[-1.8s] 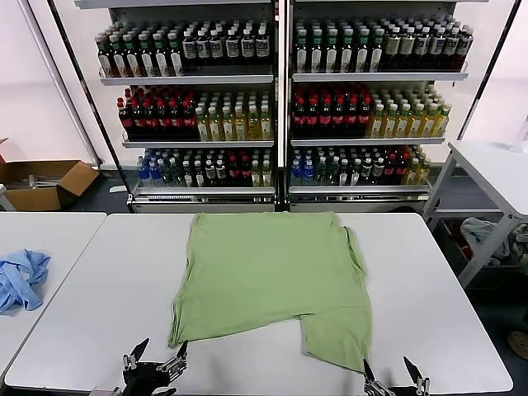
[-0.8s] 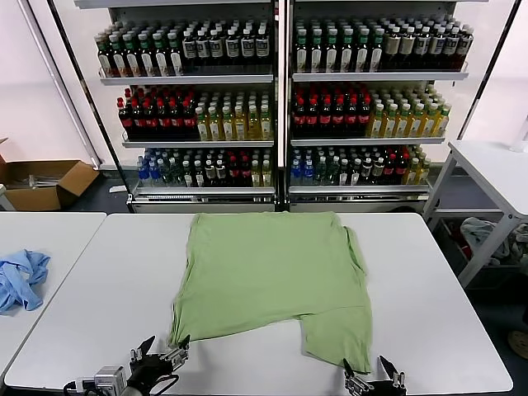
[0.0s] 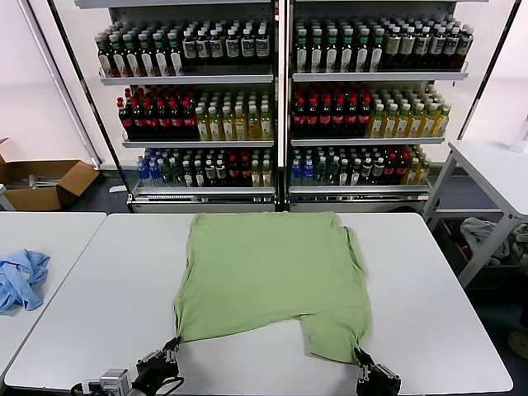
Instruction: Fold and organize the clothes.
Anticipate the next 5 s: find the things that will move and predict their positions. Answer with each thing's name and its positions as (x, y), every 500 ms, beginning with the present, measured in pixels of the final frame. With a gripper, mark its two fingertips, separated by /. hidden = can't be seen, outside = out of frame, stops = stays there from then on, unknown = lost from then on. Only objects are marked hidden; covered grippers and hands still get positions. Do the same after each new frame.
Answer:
light green shirt: (276, 275) (276, 268) (275, 261) (274, 256) (273, 253) (273, 250) stops
robot's left gripper: (180, 335)/(182, 335) (176, 317)/(177, 317) (179, 285)/(181, 285) (189, 252)/(191, 252) (194, 241)/(196, 241) (194, 242)/(197, 242) (180, 244)/(201, 244) (172, 263)/(203, 264) (176, 273)/(206, 274) (175, 274)/(203, 273) (177, 275)/(200, 274)
robot's right gripper: (358, 348)/(356, 348) (369, 323)/(366, 324) (370, 282)/(368, 283) (357, 243)/(354, 243) (348, 228)/(346, 229) (347, 233)/(343, 234) (364, 232)/(342, 238) (372, 257)/(342, 262) (374, 269)/(344, 271) (368, 272)/(347, 273) (367, 273)/(351, 274)

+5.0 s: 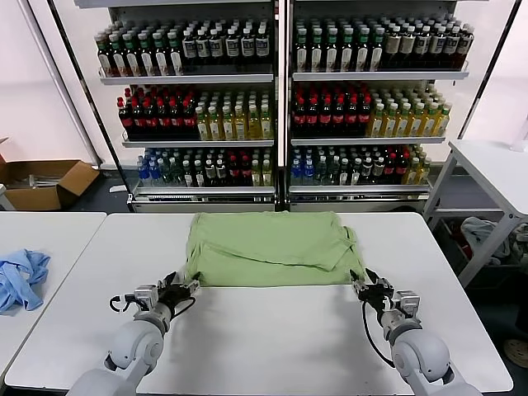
light green shirt: (272, 249) (272, 249) (272, 251) (271, 267) (270, 289) (269, 318) (269, 325) stops
robot's left gripper: (177, 275)/(200, 274) (181, 277)/(196, 276) (192, 279)/(194, 279) (178, 282)/(180, 282) (162, 315)/(164, 315) (151, 357)/(153, 358) (138, 352)/(159, 353) (139, 307)/(181, 311) (159, 272)/(193, 276) (162, 261)/(193, 266) (161, 266)/(190, 269)
robot's right gripper: (367, 273)/(351, 274) (356, 276)/(350, 277) (356, 276)/(354, 276) (362, 292)/(359, 293) (363, 344)/(361, 345) (372, 365)/(370, 366) (384, 361)/(367, 368) (394, 297)/(358, 308) (357, 240)/(328, 247) (331, 235)/(306, 241) (325, 240)/(301, 248)

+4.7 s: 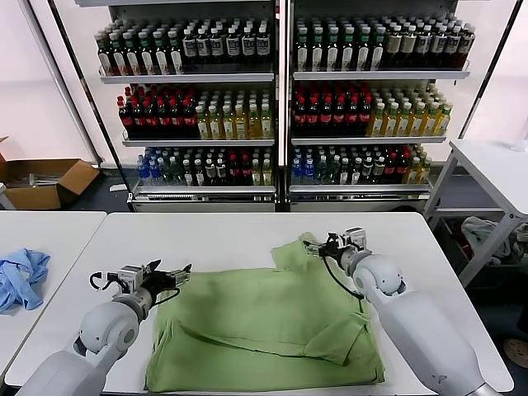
light green shirt: (269, 325) (269, 325) (267, 323) (267, 323) (267, 322) (267, 322) (266, 333) (266, 342) (267, 346) stops
robot's left gripper: (162, 261)/(191, 264) (159, 269)/(187, 271) (169, 276)/(181, 277) (184, 279)/(185, 279) (181, 266)/(182, 266) (170, 262)/(172, 263) (167, 283)/(169, 284) (170, 300)/(172, 300) (167, 312)/(171, 314) (153, 316)/(177, 325) (149, 315)/(188, 322)
robot's right gripper: (328, 239)/(303, 245) (325, 243)/(301, 250) (318, 250)/(307, 254) (312, 257)/(311, 258) (311, 256)/(310, 256) (325, 250)/(323, 251) (336, 276)/(334, 277) (349, 307)/(347, 309) (359, 321)/(354, 323) (400, 318)/(372, 318) (425, 297)/(385, 297)

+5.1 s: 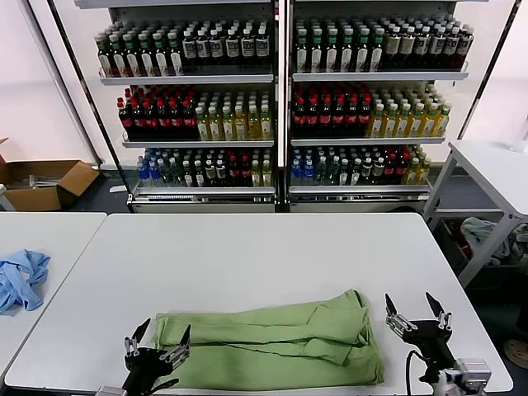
light green shirt: (267, 346) (267, 346) (267, 346) (267, 346) (269, 346) (262, 343) (178, 328) (165, 323) (175, 324) (185, 326) (190, 327)
robot's left gripper: (152, 319)/(190, 324) (151, 331)/(188, 330) (150, 332)/(185, 327) (153, 338)/(185, 332) (174, 336)/(186, 334) (168, 319)/(171, 318) (89, 291)/(92, 290) (99, 273)/(102, 272) (178, 288)/(180, 288) (209, 296)/(211, 296) (225, 301)/(238, 303)
robot's right gripper: (424, 297)/(385, 298) (437, 307)/(400, 308) (464, 313)/(425, 312) (473, 314)/(432, 311) (472, 306)/(429, 302) (466, 297)/(423, 294) (458, 290)/(416, 287) (454, 289)/(412, 287) (450, 288)/(409, 286) stops

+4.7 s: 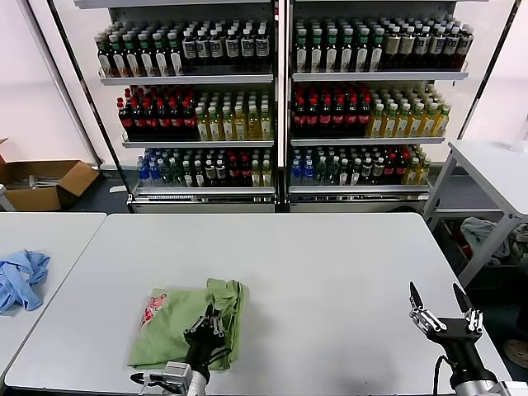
light green shirt: (189, 327) (190, 327) (191, 327) (191, 327) (191, 327) (192, 327) (193, 327) (191, 325) (107, 283) (98, 278) (156, 288)
robot's left gripper: (217, 298)/(220, 298) (231, 300)/(254, 306) (236, 297)/(273, 309) (151, 292)/(188, 293) (125, 311)/(162, 308) (133, 325)/(166, 320) (153, 321)/(170, 320) (154, 310)/(157, 310) (82, 256)/(85, 255) (92, 253)/(95, 253) (190, 277)/(192, 278)
robot's right gripper: (450, 288)/(408, 286) (447, 288)/(406, 286) (446, 285)/(405, 283) (448, 285)/(406, 284) (447, 287)/(405, 286) (448, 287)/(406, 286) (448, 287)/(406, 286) (446, 284)/(404, 283) (441, 278)/(400, 277) stops

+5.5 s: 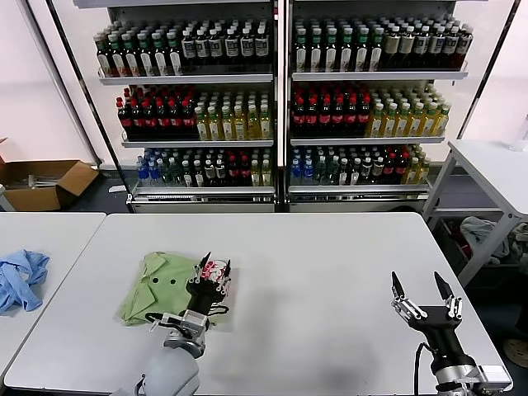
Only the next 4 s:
light green shirt: (177, 290) (177, 290) (177, 290) (177, 290) (177, 290) (185, 287) (209, 279) (225, 278) (240, 277)
robot's left gripper: (210, 254)/(227, 261) (179, 231)/(218, 242) (158, 230)/(199, 239) (154, 233)/(196, 242) (155, 234)/(196, 243) (156, 234)/(197, 243) (156, 235)/(197, 244) (160, 238)/(200, 247) (159, 246)/(198, 255)
robot's right gripper: (432, 276)/(391, 276) (369, 263)/(335, 264) (281, 270)/(251, 274) (247, 282)/(217, 289) (229, 288)/(207, 294) (219, 284)/(214, 285) (251, 268)/(249, 268) (296, 261)/(284, 264) (350, 243)/(320, 252)

